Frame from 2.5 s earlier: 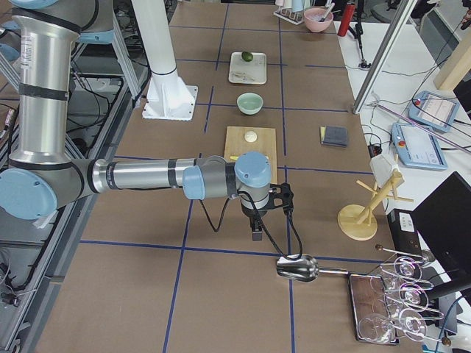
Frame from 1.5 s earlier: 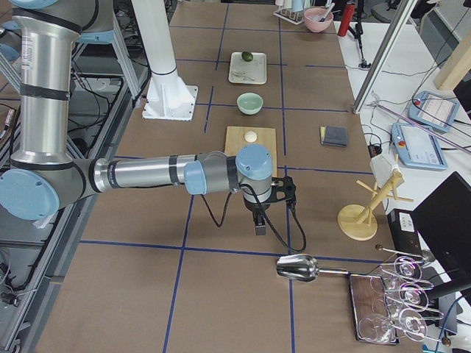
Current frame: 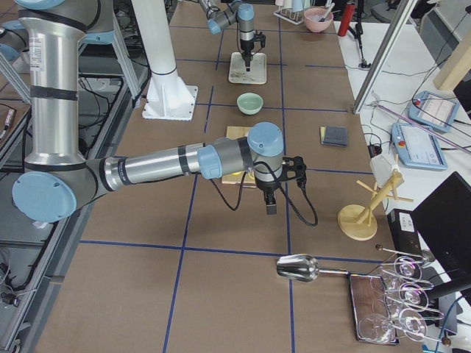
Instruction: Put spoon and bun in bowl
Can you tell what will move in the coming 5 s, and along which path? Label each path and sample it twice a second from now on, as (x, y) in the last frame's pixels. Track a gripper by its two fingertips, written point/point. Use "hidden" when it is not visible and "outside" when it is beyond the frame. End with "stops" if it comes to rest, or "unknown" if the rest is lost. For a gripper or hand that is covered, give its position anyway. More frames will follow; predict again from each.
white spoon: (242, 76) (242, 76) (242, 76) (242, 76) (247, 73) (251, 70) (256, 66) (258, 73) (259, 80) (259, 87) (257, 92)
right gripper: (272, 214)/(272, 211) (274, 207)/(274, 204) (275, 206)/(275, 203) (275, 205)/(275, 202) (278, 198)/(278, 195) (280, 190)/(280, 187) (282, 182)/(282, 179) (275, 168)/(275, 164) (266, 153)/(266, 149) (259, 142)/(259, 138) (254, 139)/(254, 134)
left gripper: (248, 71)/(248, 69) (243, 79)/(243, 76) (243, 80)/(243, 78) (244, 81)/(244, 79) (249, 77)/(249, 74) (254, 72)/(254, 70) (259, 68)/(259, 66) (261, 74)/(261, 72) (263, 80)/(263, 78) (262, 87)/(262, 85) (262, 88)/(262, 86)

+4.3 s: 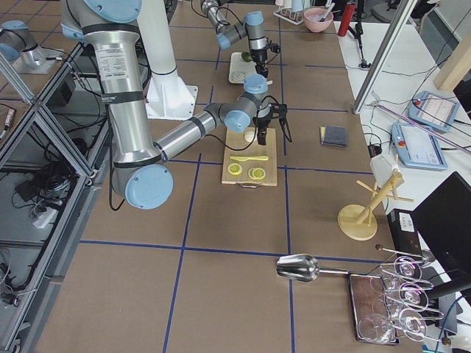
white spoon: (260, 84) (257, 91) hidden hidden hidden hidden (255, 100) stops
round white bun: (251, 136) (251, 136) (251, 136) (251, 136) (251, 135) (251, 133) (252, 123) (255, 106) (255, 101) (253, 104) (254, 106)
right gripper: (262, 145)/(262, 141) (255, 139)/(255, 135) (254, 139)/(253, 134) (252, 140)/(252, 135) (252, 139)/(252, 134) (252, 135)/(252, 130) (254, 125)/(254, 120) (257, 107)/(256, 104) (257, 98)/(256, 95) (257, 96)/(255, 92) (262, 97)/(259, 94)
left gripper: (263, 84)/(263, 82) (260, 90)/(260, 88) (265, 83)/(265, 81) (271, 74)/(270, 72) (276, 66)/(274, 64) (279, 60)/(277, 58) (283, 49)/(281, 47) (286, 35)/(285, 33) (287, 26)/(285, 24) (286, 23)/(284, 21) outside

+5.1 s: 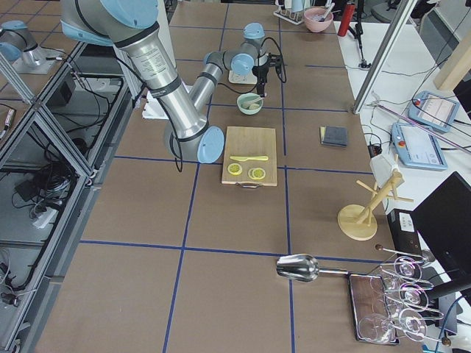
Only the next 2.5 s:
right gripper: (263, 97)/(260, 94) (270, 135)/(269, 132) (276, 173)/(279, 170) (283, 211)/(288, 209) (279, 234)/(283, 232) (274, 256)/(278, 253)

